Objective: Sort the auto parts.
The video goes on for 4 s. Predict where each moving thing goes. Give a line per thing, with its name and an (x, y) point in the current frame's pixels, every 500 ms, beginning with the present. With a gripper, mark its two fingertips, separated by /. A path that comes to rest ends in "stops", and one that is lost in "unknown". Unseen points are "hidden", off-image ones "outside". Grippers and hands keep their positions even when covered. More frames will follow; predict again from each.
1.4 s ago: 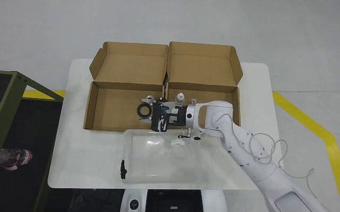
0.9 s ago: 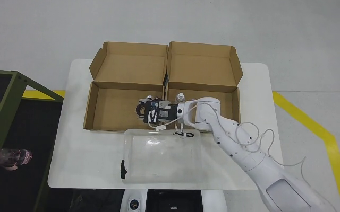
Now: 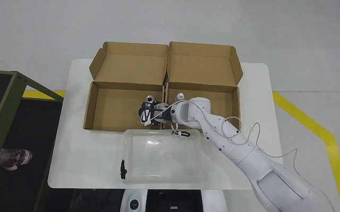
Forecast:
robot's right gripper: (142, 120)/(144, 106) (143, 123)/(145, 102) (137, 116)/(141, 89) (140, 118)/(146, 87) (160, 112)/(175, 77) (188, 117)/(217, 84) (210, 127)/(245, 101) (216, 129)/(251, 105) unknown

